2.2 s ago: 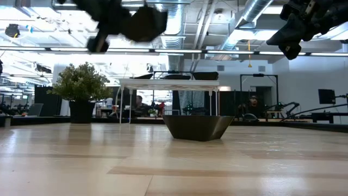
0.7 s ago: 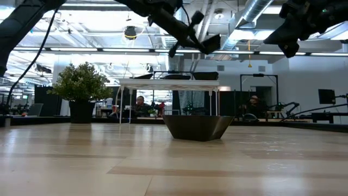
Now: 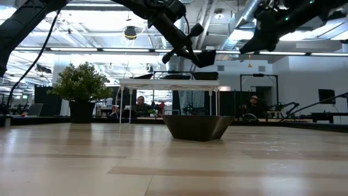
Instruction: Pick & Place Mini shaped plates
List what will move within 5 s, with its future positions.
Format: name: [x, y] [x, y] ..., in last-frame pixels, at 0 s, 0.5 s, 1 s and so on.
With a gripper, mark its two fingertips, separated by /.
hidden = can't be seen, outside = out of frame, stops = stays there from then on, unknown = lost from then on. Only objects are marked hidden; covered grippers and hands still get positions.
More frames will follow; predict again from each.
black square mini plate: [205, 59] [207, 63] [207, 63] [208, 72] [208, 76] stops
black square mini plate: [198, 127] [198, 127] [198, 127] [198, 127] [198, 127] [198, 127] [198, 127] [198, 127] [198, 127] [202, 127] [205, 126]
left gripper: [198, 62]/[200, 59] [199, 66]/[201, 64] [199, 66]/[201, 64] [198, 66]/[201, 65] [196, 56]/[203, 51] [180, 48]/[186, 42] [152, 47]/[157, 40] [123, 48]/[125, 40] [104, 46]/[105, 38] [103, 45]/[104, 36] [103, 44]/[103, 35]
right gripper: [239, 51]/[242, 53] [240, 56]/[243, 57] [240, 55]/[243, 57] [240, 55]/[243, 57] [240, 55]/[243, 57] [245, 37]/[247, 44] [235, 51]/[237, 58] [221, 75]/[224, 81] [210, 100]/[214, 107] [214, 114]/[220, 116] [216, 122]/[223, 122]

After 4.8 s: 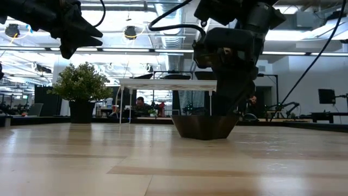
black square mini plate: [205, 126] [205, 126] [205, 126] [209, 127] [215, 127] stops
right gripper: [216, 122]/[223, 122] [214, 116]/[223, 119] [216, 111]/[225, 119] [220, 118]/[227, 124] [223, 128]/[227, 127] [223, 124]/[226, 124] [223, 119]/[228, 123] [224, 116]/[230, 122] [225, 119]/[230, 124] [227, 124]/[231, 127] [229, 129]/[232, 130]

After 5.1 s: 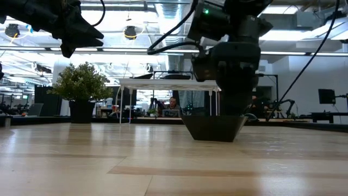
black square mini plate: [214, 127] [204, 102] [195, 77] [184, 44] [197, 51] [205, 59] [206, 63] [206, 66] [207, 68] [208, 73] [208, 74]
right gripper: [229, 130]/[232, 131] [218, 105]/[221, 107] [206, 80]/[210, 83] [195, 49]/[199, 51] [204, 52]/[207, 53] [213, 58]/[215, 59] [215, 61]/[216, 62] [216, 63]/[217, 64] [215, 64]/[217, 65] [216, 65]/[219, 65] [223, 59]/[225, 60]

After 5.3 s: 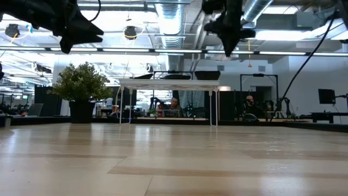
left gripper: [103, 40]/[104, 33] [95, 31]/[93, 22] [88, 22]/[83, 11] [84, 15]/[78, 4] [85, 19]/[80, 8] [87, 23]/[82, 13] [87, 19]/[82, 9] [87, 16]/[82, 6] stops
right gripper: [227, 56]/[229, 57] [239, 51]/[241, 52] [250, 47]/[254, 48] [265, 44]/[267, 45] [274, 43]/[276, 44] [276, 52]/[279, 54] [276, 54]/[279, 56] stops

